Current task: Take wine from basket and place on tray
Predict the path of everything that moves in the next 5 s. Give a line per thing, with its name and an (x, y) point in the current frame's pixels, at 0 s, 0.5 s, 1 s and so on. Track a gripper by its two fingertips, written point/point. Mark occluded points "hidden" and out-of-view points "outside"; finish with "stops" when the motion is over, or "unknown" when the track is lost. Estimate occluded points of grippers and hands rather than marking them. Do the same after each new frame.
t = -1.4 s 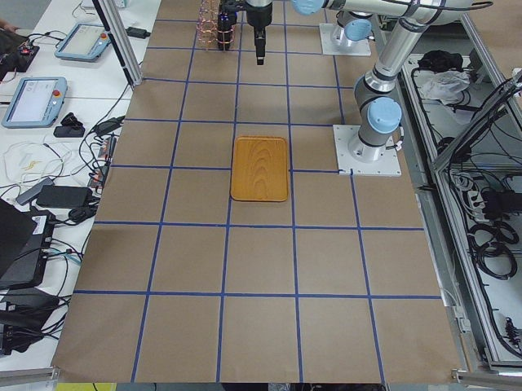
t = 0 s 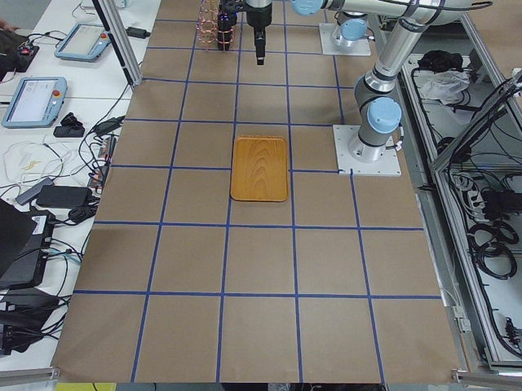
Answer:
dark wine bottle: (226, 20) (226, 20) (226, 20) (226, 17) (225, 11) (225, 5) (230, 6) (235, 8) (255, 40) (262, 68) (266, 84)
robot's right gripper: outside outside outside outside outside outside outside outside (259, 15)/(260, 11) (266, 46)/(267, 42) (273, 67)/(275, 62)

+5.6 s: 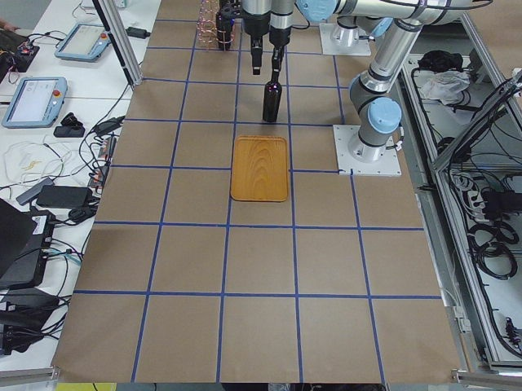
robot's left gripper: (257, 75)/(256, 57) (261, 79)/(260, 61) (263, 78)/(263, 60) (265, 76)/(268, 59) (264, 74)/(268, 57) (266, 81)/(270, 65) (268, 85)/(273, 70) (270, 86)/(273, 73) (271, 85)/(273, 77) stops
robot's right gripper: (278, 76)/(279, 71) (276, 74)/(280, 63) (266, 51)/(272, 42) (258, 12)/(261, 2) outside outside stops

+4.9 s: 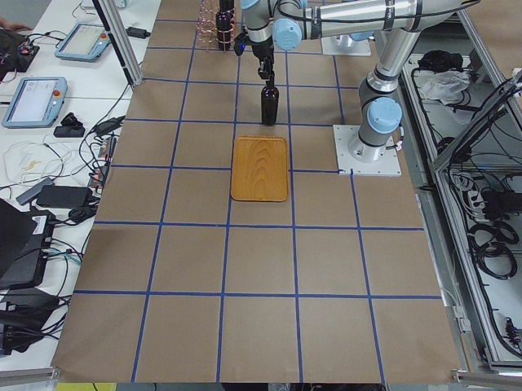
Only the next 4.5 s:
dark wine bottle: (270, 102) (267, 115) (265, 129) (263, 140) (262, 148) stops
robot's left gripper: (270, 84)/(272, 79) (264, 84)/(266, 79) (262, 106)/(264, 99) (263, 122)/(265, 115) (260, 131)/(262, 124) (260, 133)/(262, 126) (257, 132)/(262, 118) (256, 108)/(260, 90) (255, 73)/(256, 56) (259, 52)/(262, 36)

